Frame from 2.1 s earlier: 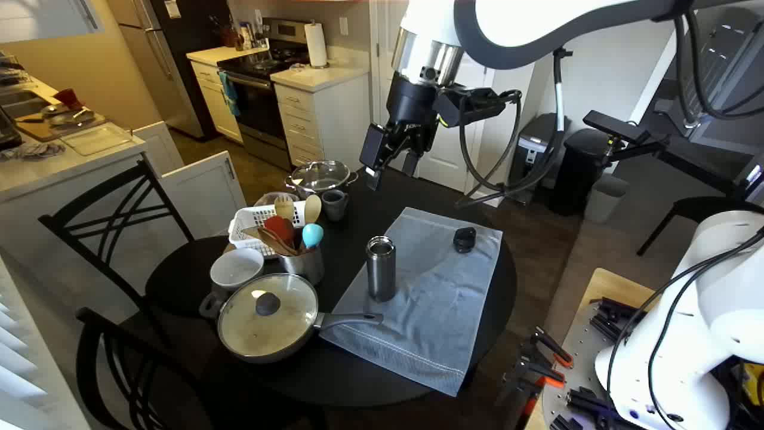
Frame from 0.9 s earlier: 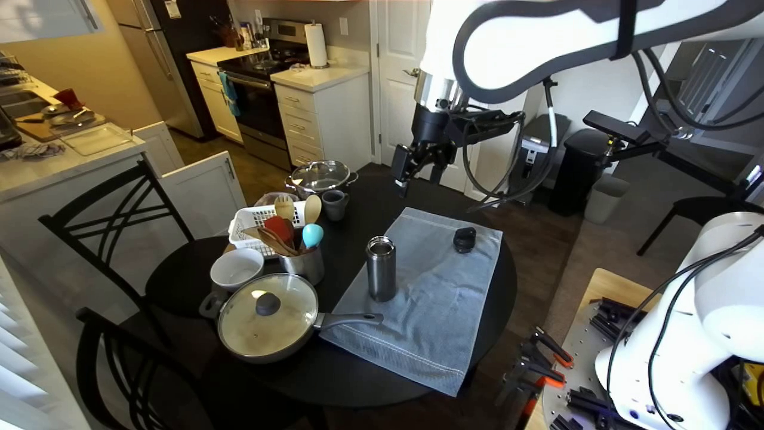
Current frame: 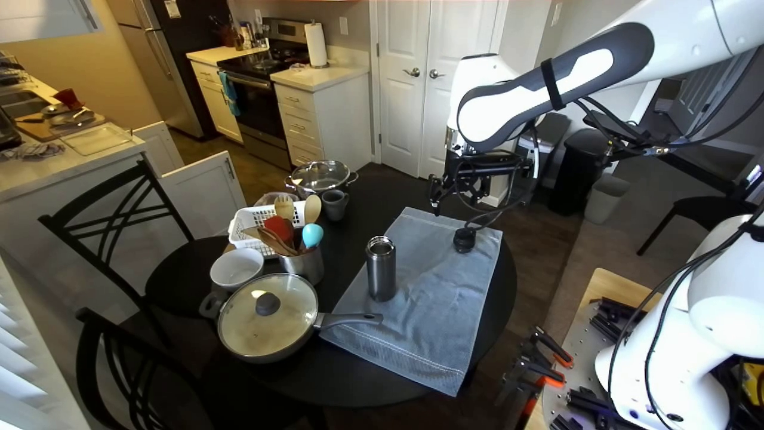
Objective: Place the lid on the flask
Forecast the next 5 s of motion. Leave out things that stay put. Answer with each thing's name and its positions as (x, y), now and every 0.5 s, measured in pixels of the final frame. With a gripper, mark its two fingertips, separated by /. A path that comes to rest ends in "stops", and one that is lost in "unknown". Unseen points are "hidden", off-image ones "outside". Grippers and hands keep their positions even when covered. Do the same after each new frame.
gripper: (471, 211)/(438, 214) (471, 210)/(437, 213) (466, 203)/(438, 207) (436, 218)/(414, 224) (446, 201)/(425, 208) (445, 197)/(424, 204) (435, 200)/(417, 209) (429, 200)/(420, 211) (434, 209)/(434, 222) (441, 212)/(446, 229) (455, 215)/(459, 232)

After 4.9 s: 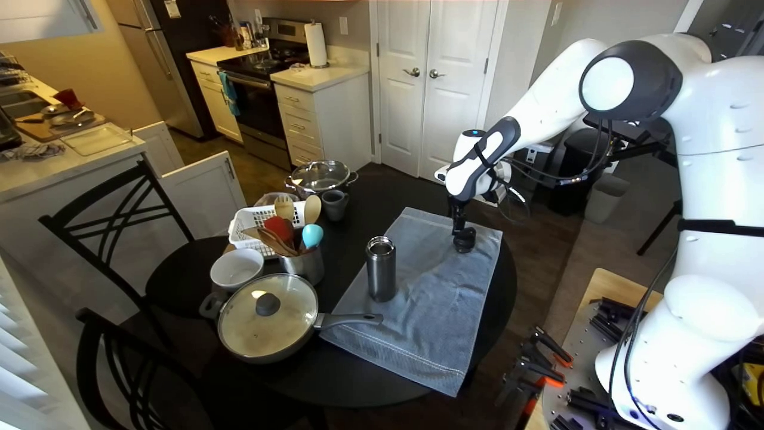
black flask lid: (464, 240) (464, 240) (464, 240) (464, 240) (464, 240) (464, 240) (464, 240) (461, 235) (447, 218) (429, 201) (400, 186)
gripper: (451, 217)/(455, 234) (459, 217)/(463, 234) (458, 226)/(465, 242) (463, 221)/(471, 237) (465, 224)/(474, 239) (463, 230)/(470, 241) (466, 234)/(468, 238) (464, 230)/(466, 234) (447, 213)/(448, 217) (434, 184)/(434, 188) (401, 177)/(401, 180)

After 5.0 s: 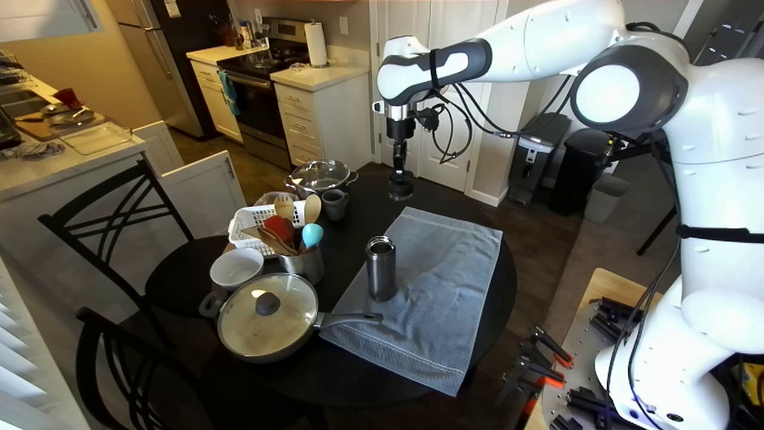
black flask lid: (400, 186) (380, 195) (371, 205) (376, 218) (381, 228) (380, 236) stops
gripper: (401, 177)/(401, 180) (380, 185)/(380, 188) (372, 193)/(372, 197) (377, 208)/(378, 211) (382, 221)/(385, 224) (376, 231)/(379, 235) (376, 225)/(379, 228) (378, 225)/(380, 229) (380, 228)/(382, 232) stops

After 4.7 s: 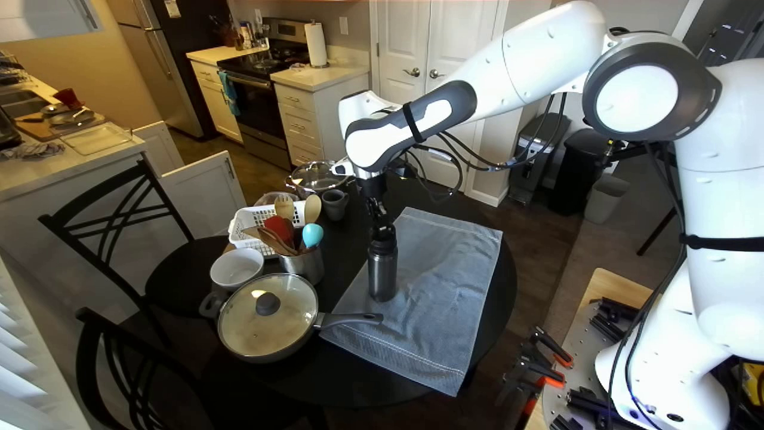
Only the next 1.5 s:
gripper: (381, 231)/(383, 235) (380, 231)/(383, 235) (378, 222)/(385, 233) (373, 205)/(383, 220)

